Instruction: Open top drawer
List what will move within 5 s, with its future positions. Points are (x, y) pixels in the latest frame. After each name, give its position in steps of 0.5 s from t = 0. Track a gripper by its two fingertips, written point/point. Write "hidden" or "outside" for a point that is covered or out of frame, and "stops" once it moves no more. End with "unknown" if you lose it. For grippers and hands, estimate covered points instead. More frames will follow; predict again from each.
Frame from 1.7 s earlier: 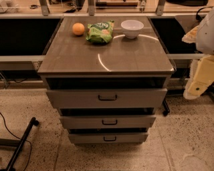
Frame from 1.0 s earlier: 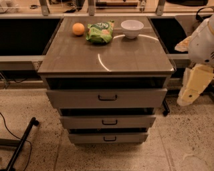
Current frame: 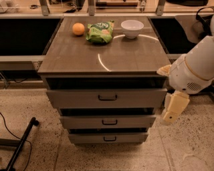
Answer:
robot gripper with yellow fingers: (157, 72)/(164, 124) (150, 84)/(157, 132) (146, 86)/(152, 133) (142, 84)/(147, 129) (137, 83)/(143, 126) (134, 83)/(139, 125) (134, 83)/(139, 124) (135, 83)/(139, 123) (134, 84)/(138, 119) (133, 86)/(135, 116) (133, 90)/(134, 111)

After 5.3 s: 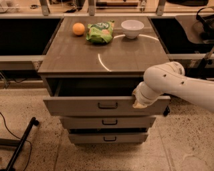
gray top drawer with black handle: (107, 98) (107, 99) (107, 99) (107, 99) (107, 100) (107, 100) (107, 101) (107, 101) (107, 103) (107, 107) (107, 108)
robot gripper with yellow fingers: (133, 93)/(134, 107) (133, 96)/(134, 109) (132, 96)/(134, 109) (132, 94)/(135, 111) (131, 90)/(135, 117) (132, 86)/(138, 122) (130, 89)/(140, 128) (129, 96)/(139, 130) (129, 104)/(135, 128) (130, 111)/(135, 128) (130, 112)/(136, 130)

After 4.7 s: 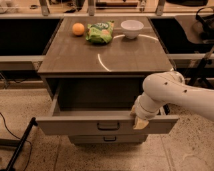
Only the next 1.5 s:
robot gripper with yellow fingers: (130, 113)/(135, 128) (130, 111)/(136, 131) (130, 100)/(142, 141) (131, 98)/(144, 139)

